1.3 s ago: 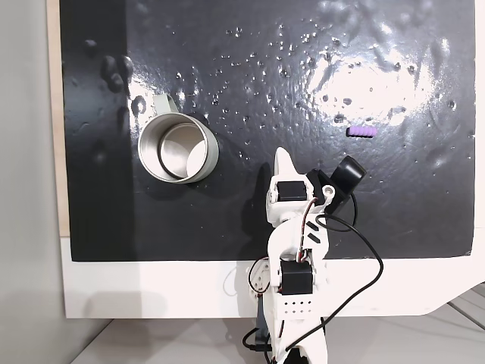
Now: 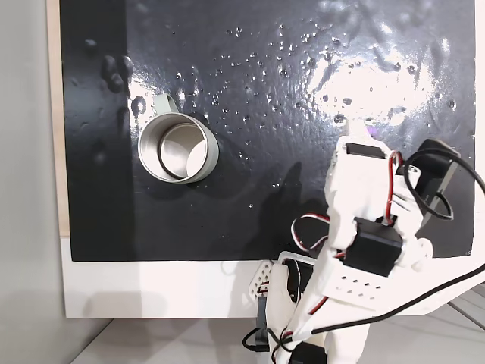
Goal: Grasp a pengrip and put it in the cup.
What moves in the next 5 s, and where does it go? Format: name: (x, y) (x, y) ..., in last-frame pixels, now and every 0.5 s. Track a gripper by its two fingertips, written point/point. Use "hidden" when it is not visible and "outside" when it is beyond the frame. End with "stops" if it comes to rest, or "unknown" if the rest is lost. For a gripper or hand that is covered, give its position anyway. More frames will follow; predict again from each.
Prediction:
purple pengrip: (361, 132) (361, 132) (361, 132) (361, 132) (364, 137) (365, 142) (368, 141) hidden hidden hidden hidden
gripper: (346, 152)/(354, 124) (365, 151)/(370, 113) (372, 147)/(373, 112) (367, 144)/(366, 114) (363, 149)/(362, 138) (368, 144)/(368, 143) (378, 137)/(378, 136) (322, 152)/(321, 151) (230, 142)/(229, 141) (168, 153)/(167, 152) (171, 155)/(143, 114)

